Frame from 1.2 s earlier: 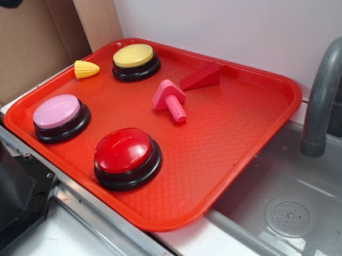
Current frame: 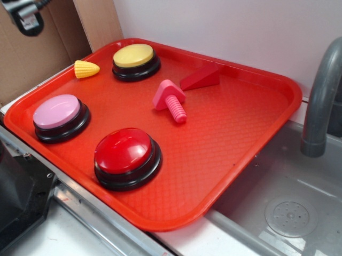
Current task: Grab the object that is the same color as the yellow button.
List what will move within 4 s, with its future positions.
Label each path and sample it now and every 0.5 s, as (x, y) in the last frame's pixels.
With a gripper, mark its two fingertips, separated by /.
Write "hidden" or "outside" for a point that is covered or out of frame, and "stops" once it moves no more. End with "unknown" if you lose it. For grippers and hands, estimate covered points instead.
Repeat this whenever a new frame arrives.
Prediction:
yellow toy corn piece: (85, 69) (85, 69) (85, 69) (85, 69) (85, 70) (84, 70) (81, 63) (79, 55) (76, 46)
robot's right gripper: (26, 15)/(39, 29) (51, 30)/(58, 45) (75, 49)/(75, 66) (91, 52)/(88, 70) (96, 61)/(92, 80) (98, 69)/(95, 81) (97, 70)/(95, 80) (89, 52)/(92, 59) (92, 50)/(103, 56)

